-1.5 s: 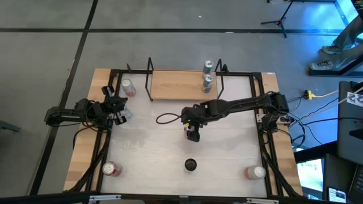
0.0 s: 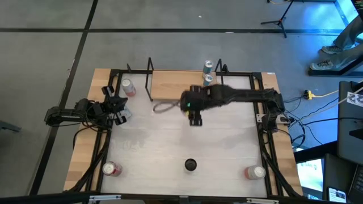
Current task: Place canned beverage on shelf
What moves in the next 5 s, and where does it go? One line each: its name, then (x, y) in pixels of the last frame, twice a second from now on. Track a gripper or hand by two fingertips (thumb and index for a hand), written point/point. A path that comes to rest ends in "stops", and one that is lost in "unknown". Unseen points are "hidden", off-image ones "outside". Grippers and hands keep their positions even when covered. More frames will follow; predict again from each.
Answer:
red soda can: (188, 112) (190, 96) (192, 80) (193, 74) stops
human hand: outside outside (216, 198)/(213, 186) (217, 196)/(212, 183) (218, 194)/(213, 181) (218, 191)/(213, 178) (218, 190)/(214, 177) (218, 191)/(215, 178) outside outside outside
robot's left gripper: (127, 99)/(127, 99) (127, 99)/(127, 99) (127, 99)/(127, 99) (127, 99)/(127, 99) (127, 99)/(127, 99) (127, 99)/(127, 99) (127, 99)/(127, 99) (127, 99)/(127, 99) (127, 98)/(128, 99) (130, 90)/(133, 96) (150, 96)/(153, 104)
robot's right gripper: (188, 112)/(189, 101) (194, 80)/(197, 70) (193, 71)/(196, 62) (192, 75)/(194, 67) (193, 74)/(195, 66) (193, 75)/(195, 67) (193, 75)/(196, 65) (196, 77)/(198, 67) (196, 90)/(196, 79) (202, 102)/(204, 91) (200, 103)/(201, 90)

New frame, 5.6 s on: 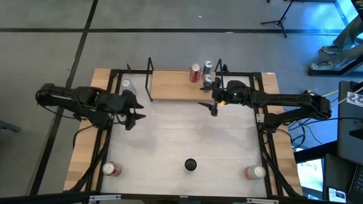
robot's left gripper: (145, 108)/(146, 116) (146, 104)/(148, 113) (150, 108)/(150, 120) (164, 118)/(164, 131) (149, 135)/(152, 147) (124, 151)/(129, 163) (113, 162)/(117, 175) (106, 161)/(111, 174) (107, 160)/(111, 173) (109, 159)/(114, 171) (112, 157)/(118, 168)
robot's right gripper: (198, 102)/(200, 90) (198, 103)/(200, 90) (198, 103)/(200, 91) (198, 103)/(200, 91) (198, 103)/(200, 90) (197, 106)/(198, 94) (195, 114)/(196, 101) stops

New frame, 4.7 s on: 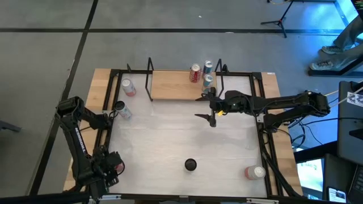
red soda can: (115, 168) (119, 164) (136, 148) (154, 133) (169, 113) (184, 94) (194, 85) (193, 86) (193, 88) (189, 95) (183, 119)
robot's left gripper: (112, 158)/(116, 169) (114, 157)/(120, 167) (130, 144)/(136, 154) (150, 125)/(155, 135) (169, 106)/(173, 117) (182, 91)/(187, 101) (186, 82)/(189, 92) (190, 79)/(192, 89) (193, 79)/(190, 89) (184, 92)/(182, 102) (186, 113)/(182, 123)
robot's right gripper: (195, 114)/(195, 101) (195, 114)/(195, 101) (195, 114)/(195, 101) (195, 115)/(197, 102) (204, 104)/(210, 91) (205, 101)/(210, 88) (206, 100)/(212, 87) (208, 101)/(213, 89) (209, 103)/(214, 90) stops

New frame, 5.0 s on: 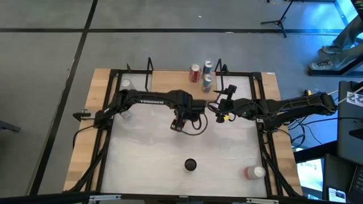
red soda can: (183, 119) (183, 125) (179, 126) (178, 125) (179, 122) stops
robot's left gripper: (186, 113)/(182, 123) (187, 119)/(183, 128) (180, 118)/(177, 128) (181, 118)/(177, 128) (181, 113)/(177, 125) (181, 112)/(178, 125) (181, 112)/(178, 126) (175, 108)/(175, 123) (157, 104)/(161, 118) (158, 108)/(164, 122) (166, 115)/(170, 129)

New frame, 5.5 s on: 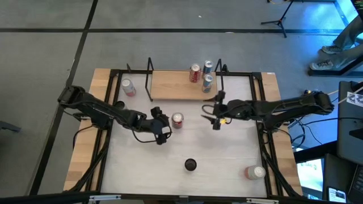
robot's left gripper: (170, 119)/(173, 132) (169, 119)/(172, 132) (170, 116)/(174, 129) (168, 111)/(174, 122) (164, 108)/(171, 119) (164, 105)/(171, 117) (170, 108)/(175, 121) (177, 106)/(181, 119) stops
robot's right gripper: (201, 115)/(203, 102) (188, 117)/(190, 105) (183, 112)/(186, 101) (183, 116)/(185, 104) (183, 119)/(184, 107) (182, 122)/(183, 110) (189, 120)/(190, 108) (196, 128)/(197, 116) stops

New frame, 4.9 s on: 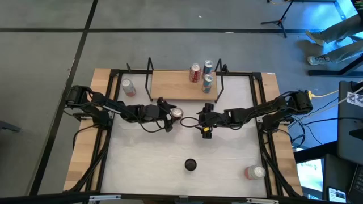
red soda can: (177, 116) (179, 117) (181, 118) (183, 118) (184, 118) (184, 118) (184, 118) (184, 116) (185, 117) (190, 100) (191, 92)
robot's left gripper: (178, 107)/(181, 117) (181, 109)/(182, 118) (184, 106)/(186, 115) (186, 102)/(187, 112) (187, 103)/(188, 113) (188, 104)/(190, 116) (187, 107)/(189, 118) (187, 108)/(189, 119) (189, 109)/(189, 119) (193, 92)/(194, 102) (197, 82)/(197, 92)
robot's right gripper: (195, 126)/(196, 115) (195, 126)/(196, 115) (199, 131)/(199, 119) (206, 138)/(205, 126) (205, 135)/(206, 123) stops

